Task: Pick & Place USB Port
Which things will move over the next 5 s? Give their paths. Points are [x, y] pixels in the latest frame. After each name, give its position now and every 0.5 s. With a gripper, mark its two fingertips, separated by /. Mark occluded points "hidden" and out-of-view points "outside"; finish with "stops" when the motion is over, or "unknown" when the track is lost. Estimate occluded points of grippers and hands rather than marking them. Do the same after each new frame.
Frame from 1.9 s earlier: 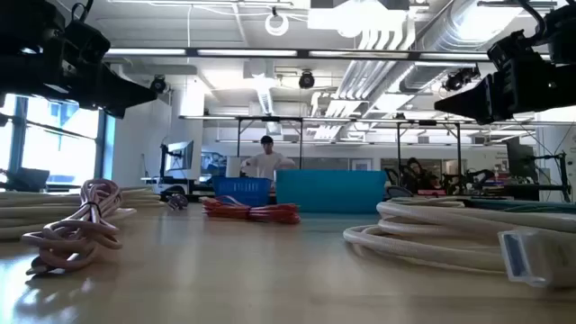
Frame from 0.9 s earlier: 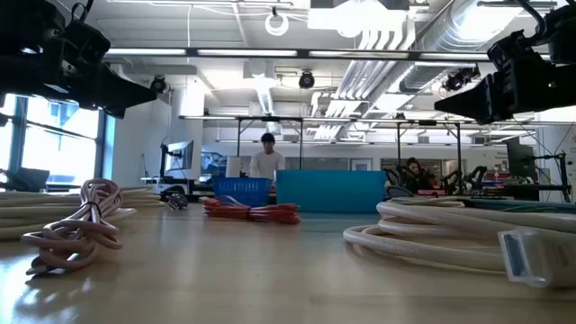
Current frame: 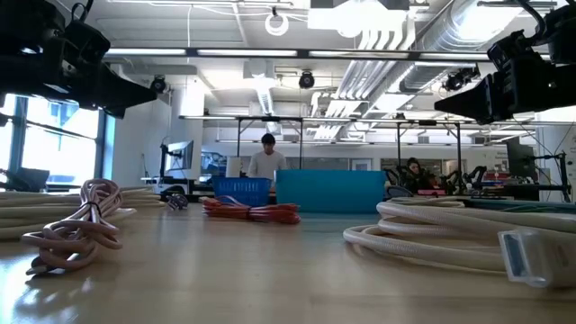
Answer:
robot's left gripper: [154, 101]/[154, 101] [154, 101]/[154, 101] [154, 101]/[154, 101] [158, 106]/[158, 106] [160, 110]/[160, 110] stops
robot's right gripper: [435, 107]/[435, 107] [435, 107]/[435, 107] [435, 107]/[435, 107] [434, 101]/[434, 101] [434, 89]/[434, 90] [419, 65]/[422, 72] [409, 86]/[413, 89] [420, 139]/[426, 138] [428, 183]/[430, 180] [427, 189]/[428, 184] [424, 188]/[426, 185]

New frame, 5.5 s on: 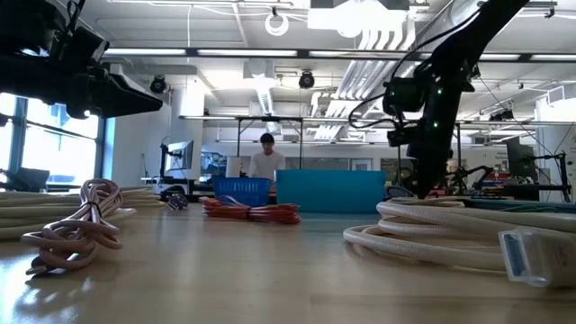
small white coiled cable: [426, 205] [426, 205] [432, 204] [438, 184] [410, 128] [360, 126] [329, 132] [329, 149] [329, 167] hidden hidden
teal plastic bin: [330, 191] [330, 191] [330, 191] [330, 191] [330, 191] [330, 191] [332, 191] [338, 191] [343, 191] stops
robot's right gripper: [421, 199]/[424, 196] [425, 217]/[429, 215] [424, 215]/[425, 215] [438, 193]/[439, 193] [390, 104]/[391, 104] [328, 90]/[329, 91] [314, 130]/[315, 131] [312, 149]/[313, 150] [323, 169]/[324, 170] [316, 160]/[323, 165] [373, 113]/[370, 127]

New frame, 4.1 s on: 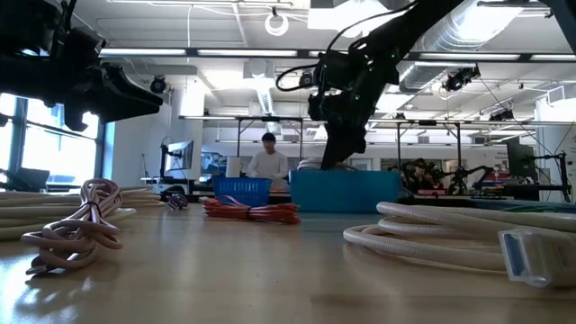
green bundled cable: [500, 218] [500, 218] [500, 218] [500, 218] [496, 218] [488, 218] [461, 201] [360, 113] [276, 30] [270, 20] [272, 14]
robot's left gripper: [161, 106]/[157, 114] [162, 115]/[158, 122] [162, 115]/[158, 123] [161, 116]/[155, 123] [160, 117]/[154, 122] [160, 116]/[154, 120] [163, 90]/[155, 89] [152, 32]/[140, 25] [157, 12]/[140, 1] [217, 5]/outside outside
robot's right gripper: [323, 169]/[324, 171] [316, 150]/[323, 156] [388, 115]/[383, 129] [443, 172]/[431, 173] [479, 221]/[467, 215] [476, 233]/[473, 230] [442, 211]/[442, 211] [348, 107]/[348, 107] [261, 16]/[261, 17] [258, 15]/[258, 15] outside/[258, 0]

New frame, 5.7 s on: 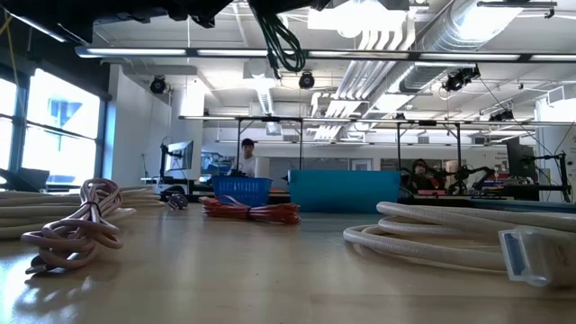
green bundled cable: [270, 21] [268, 25] [263, 42] [248, 76] [244, 99] [241, 121] [241, 138] [240, 155] [238, 159] [234, 179] [234, 185]
robot's left gripper: outside outside [253, 15]/[253, 15] [244, 66]/[244, 66] [237, 85]/[238, 85] [248, 125]/[248, 124] [246, 149]/[246, 149] [240, 157]/[240, 157] [239, 157]/[239, 157] [231, 163]/[233, 161] [246, 153]/[249, 149]
robot's right gripper: [258, 11]/[258, 11] [257, 10]/[257, 13] [274, 23]/[275, 25] [331, 56]/[332, 53] [350, 66]/[351, 63] [349, 70]/[350, 66] stops

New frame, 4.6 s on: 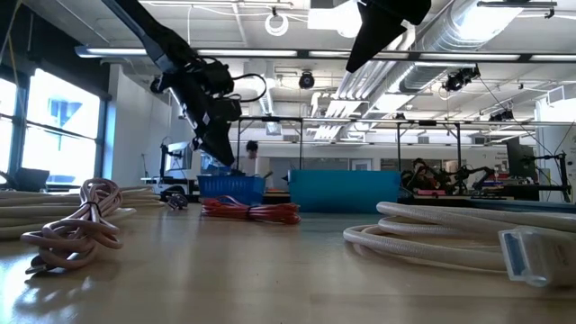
cream coiled cable: [122, 199] [122, 199] [122, 199] [122, 199] [122, 199] [122, 199] [127, 199] [137, 195] [150, 164] [168, 93] hidden
robot's left gripper: [230, 164]/[232, 162] [251, 146]/[253, 142] [184, 139]/[180, 135] [122, 160]/[115, 159] [118, 182]/[109, 183] [116, 187]/[107, 187] [130, 193]/[122, 193] [112, 203]/[110, 204] [125, 170]/[124, 171] [142, 89]/[142, 90] [172, 8]/[172, 8]
robot's right gripper: [351, 71]/[352, 68] [353, 72]/[354, 69] [360, 76]/[361, 72] [365, 79]/[366, 77] [366, 79]/[367, 77] [370, 87]/[371, 84] [381, 114]/[381, 109] [381, 110]/[380, 105] [379, 107]/[378, 105] [358, 100]/[358, 98] outside

